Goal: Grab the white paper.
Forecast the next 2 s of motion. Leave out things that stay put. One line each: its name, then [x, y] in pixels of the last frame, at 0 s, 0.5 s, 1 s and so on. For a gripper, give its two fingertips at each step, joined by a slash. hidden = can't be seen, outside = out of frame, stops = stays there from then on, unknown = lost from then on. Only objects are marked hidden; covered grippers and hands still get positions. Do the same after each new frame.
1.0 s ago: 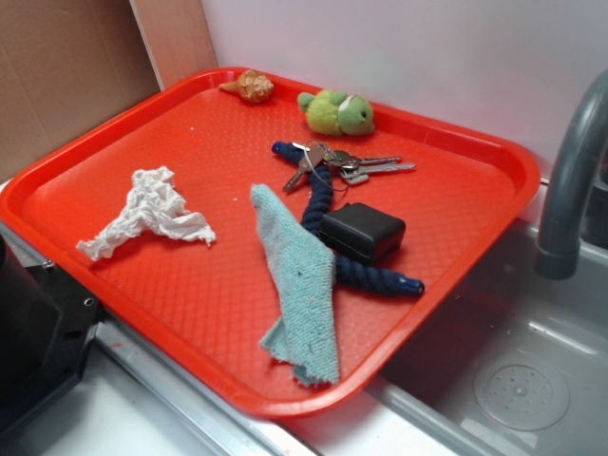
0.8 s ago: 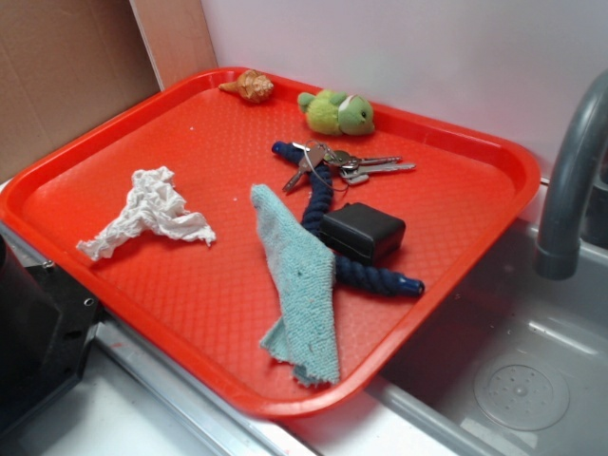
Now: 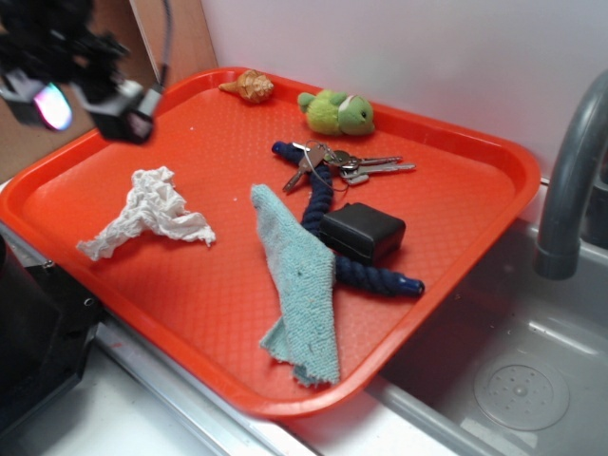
crumpled white paper: [149, 215] [141, 224] [137, 232] [117, 138] [97, 43]
robot's right gripper: [61, 125]/[129, 133] [117, 217]/[182, 226] [115, 241]/[159, 247] [69, 215]/[89, 225] [93, 19]/[111, 22]

